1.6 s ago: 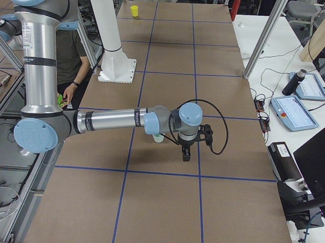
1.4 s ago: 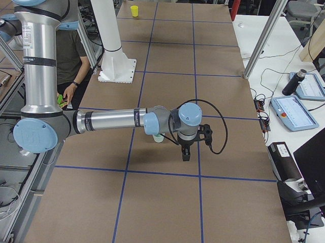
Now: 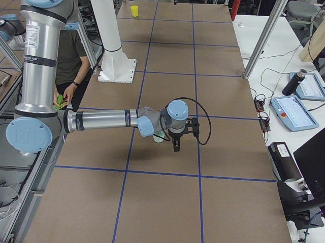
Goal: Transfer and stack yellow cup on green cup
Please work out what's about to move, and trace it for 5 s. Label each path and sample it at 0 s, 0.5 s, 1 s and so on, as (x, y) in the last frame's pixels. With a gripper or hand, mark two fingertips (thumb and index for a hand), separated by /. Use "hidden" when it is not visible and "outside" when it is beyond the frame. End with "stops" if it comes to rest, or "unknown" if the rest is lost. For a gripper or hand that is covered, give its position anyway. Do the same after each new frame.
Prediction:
robot's left gripper: outside/(174, 3) (170, 8)/(173, 12) (165, 8)/(170, 14) (157, 9)/(164, 14) (148, 7)/(156, 10) (139, 5)/(148, 6) (133, 7)/(141, 7) (130, 10)/(138, 10) stops
robot's right gripper: (174, 133)/(176, 148) (174, 134)/(175, 149) (174, 134)/(176, 149) (174, 134)/(176, 149) (174, 134)/(176, 149) (174, 134)/(176, 148) (175, 132)/(178, 146) (175, 130)/(178, 144) (175, 128)/(179, 142) stops

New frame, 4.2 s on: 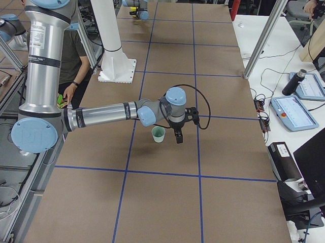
yellow cup: (135, 11) (134, 10) (134, 9) (136, 6) (143, 4) (155, 5) (166, 7) (182, 17) (194, 34) (195, 52) (192, 56)
robot's left gripper: (129, 10)/(137, 9) (129, 10)/(137, 10) (130, 10)/(135, 10) (131, 4)/(137, 4) outside (150, 1)/(155, 3) (168, 9)/(173, 12) (183, 20)/(187, 24) (193, 35)/(194, 41) (193, 56)/(191, 61) (190, 65)/(186, 69)
robot's right gripper: (175, 128)/(179, 142) (175, 127)/(178, 141) (175, 126)/(179, 140) (175, 124)/(179, 138) (176, 123)/(180, 137) (175, 124)/(179, 138) (180, 123)/(183, 136) (183, 123)/(187, 136) (186, 121)/(190, 134) (189, 115)/(193, 129) (191, 105)/(196, 118)

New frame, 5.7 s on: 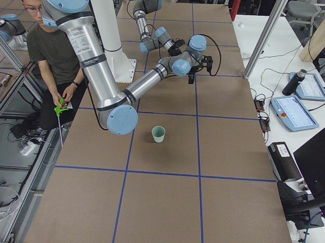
yellow cup: (186, 63) (185, 64) (183, 65) (181, 65) (180, 65) (179, 66) (178, 66) stops
robot's left gripper: (190, 66)/(184, 70) (189, 65)/(183, 69) (186, 64)/(180, 67) (185, 64)/(179, 67) (183, 64)/(177, 67) (183, 64)/(176, 68) (182, 64)/(175, 69) (181, 65)/(174, 69) (180, 66)/(173, 70) stops
robot's right gripper: (190, 72)/(190, 84) (187, 64)/(187, 76) (186, 61)/(186, 73) (184, 59)/(183, 71) (182, 59)/(182, 70) (180, 60)/(179, 71) (179, 61)/(179, 70) (179, 61)/(179, 68) (180, 62)/(180, 67) (179, 63)/(180, 66) (182, 65)/(182, 66)

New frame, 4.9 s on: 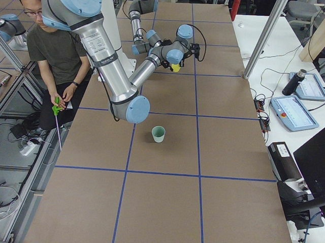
yellow cup: (175, 66) (182, 71) (188, 77) (188, 87) (180, 99) (177, 112) (172, 121) (164, 121) (163, 124) (161, 128) (160, 130)
hand on the left: (63, 103)/(64, 108) (63, 101)/(65, 106) (63, 100)/(66, 105) outside outside outside (61, 99)/(58, 104) stops
robot's left gripper: (180, 64)/(172, 69) (181, 63)/(171, 69) (181, 62)/(172, 67) (192, 58)/(184, 64) (205, 56)/(200, 61) (213, 49)/(211, 53) (214, 44)/(213, 48) stops
robot's right gripper: (181, 64)/(181, 66) (187, 67)/(187, 68) (192, 73)/(192, 74) (190, 91)/(190, 91) (179, 105)/(179, 105) (175, 118)/(175, 118) (173, 124)/(173, 124) (165, 124)/(165, 124) (161, 129)/(161, 129) stops

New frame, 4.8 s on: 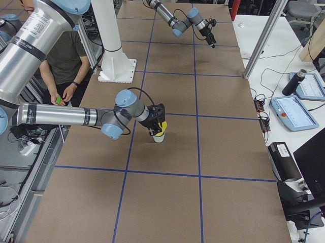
robot's left gripper: (214, 43)/(213, 47) (214, 43)/(213, 47) (214, 43)/(213, 47) (213, 43)/(212, 47) (214, 39)/(213, 44) (219, 26)/(218, 31) (219, 12)/(218, 17) outside/(211, 2) outside outside outside
robot's right gripper: (161, 131)/(161, 131) (161, 131)/(161, 131) (160, 131)/(160, 132) (160, 127)/(161, 136) (165, 123)/(165, 137) (182, 124)/(182, 138) (199, 125)/(201, 139) (207, 133)/(208, 149) (210, 136)/(210, 153) (209, 140)/(209, 157) (201, 140)/(202, 156)

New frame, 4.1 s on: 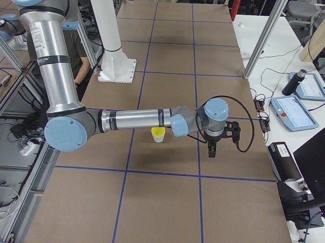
robot's right gripper: (210, 137)/(211, 154) (207, 140)/(208, 157) (200, 139)/(201, 155) (193, 137)/(193, 153) (186, 137)/(186, 153) (183, 141)/(184, 158) (176, 147)/(177, 163) (178, 143)/(178, 159) stops

